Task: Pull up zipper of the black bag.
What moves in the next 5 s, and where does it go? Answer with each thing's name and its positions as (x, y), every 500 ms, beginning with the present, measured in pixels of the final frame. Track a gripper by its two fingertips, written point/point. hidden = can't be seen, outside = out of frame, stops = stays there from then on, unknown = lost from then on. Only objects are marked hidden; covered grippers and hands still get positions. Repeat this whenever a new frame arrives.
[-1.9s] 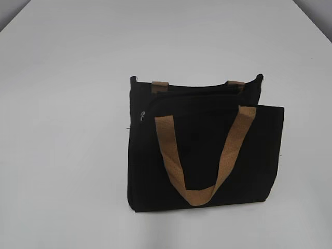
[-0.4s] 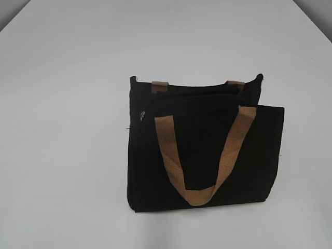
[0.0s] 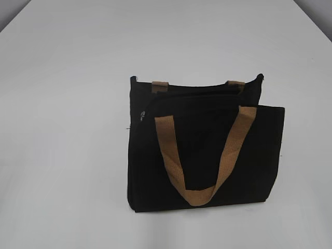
robot's left gripper: outside outside (49, 95)/(67, 96) (92, 122)/(109, 127) (93, 109)/(110, 106) (94, 128)/(109, 132) (112, 146)/(126, 155) (129, 142)/(144, 153) (134, 141)/(135, 142) (103, 131)/(103, 131) (89, 102)/(89, 102)
robot's right gripper: outside outside (318, 113)/outside (272, 81)/(291, 71) (268, 83)/(287, 73) (267, 84)/(286, 74) (267, 84)/(286, 74) (268, 88)/(286, 78) (267, 88)/(286, 78) (226, 98)/(241, 82) (154, 130)/(165, 113)

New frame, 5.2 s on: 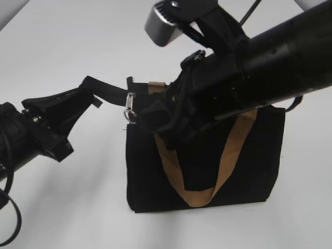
robot's left gripper: (87, 92)/(87, 92) (91, 77)/(91, 77) (92, 76)/(92, 76) (92, 76)/(92, 76) (86, 73)/(87, 74) (88, 91)/(88, 92) (79, 118)/(80, 119) (81, 123)/(81, 123) (68, 142)/(81, 143) outside outside
robot's right gripper: (140, 121)/(152, 109) (139, 108)/(150, 98) (133, 115)/(142, 104) (138, 108)/(139, 106) (152, 104)/(152, 104) (190, 93)/(190, 93) (221, 83)/(221, 83) (282, 84)/(282, 84) (315, 84)/outside outside outside

